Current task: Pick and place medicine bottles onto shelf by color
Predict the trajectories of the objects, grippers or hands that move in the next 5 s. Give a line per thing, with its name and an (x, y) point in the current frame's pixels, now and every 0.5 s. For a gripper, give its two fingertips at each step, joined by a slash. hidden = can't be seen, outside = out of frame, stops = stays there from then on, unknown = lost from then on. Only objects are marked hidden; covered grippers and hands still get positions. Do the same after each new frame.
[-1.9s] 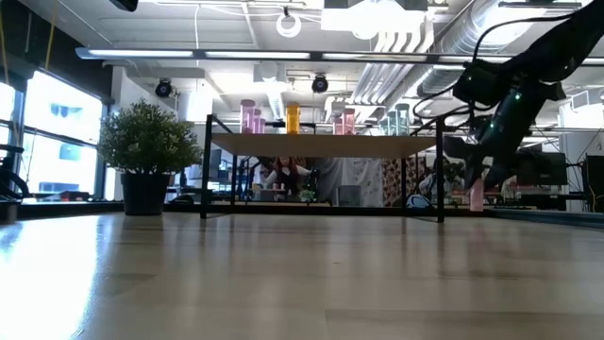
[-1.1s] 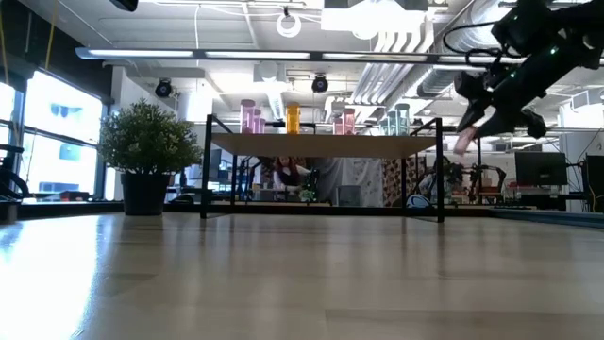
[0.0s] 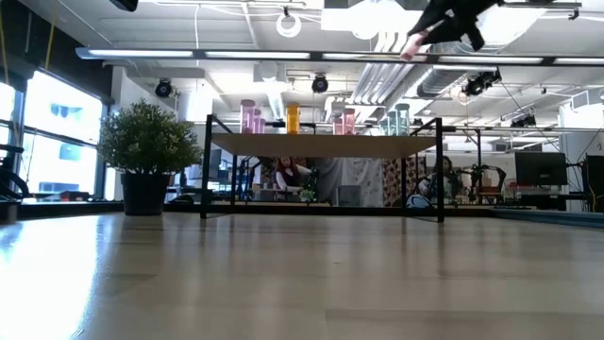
pink medicine bottle: (412, 46) (382, 68) (362, 89) (359, 107) (355, 122) (352, 121) stops
robot's right gripper: (410, 35)/(416, 44) (372, 53)/(379, 60) (354, 85)/(360, 89) (348, 110)/(355, 112) (346, 111)/(353, 114) (343, 107)/(350, 110) (340, 105)/(346, 109) (340, 110)/(346, 114) stops

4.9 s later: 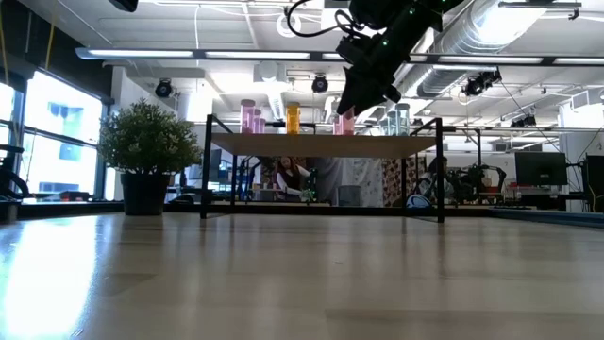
robot's left gripper: outside outside outside outside outside outside (164, 30)/(146, 4) (153, 68)/(134, 47) (150, 83)/(132, 67) (154, 90)/(137, 74) (156, 81)/(137, 64)
robot's right gripper: (340, 113)/(346, 117) (340, 113)/(347, 117) (340, 113)/(347, 117) (337, 111)/(347, 117) (340, 79)/(350, 88) outside/(371, 14) outside/(409, 4) (471, 29)/(453, 47) (497, 53)/(476, 71) (500, 62)/(480, 78) (500, 62)/(480, 79)

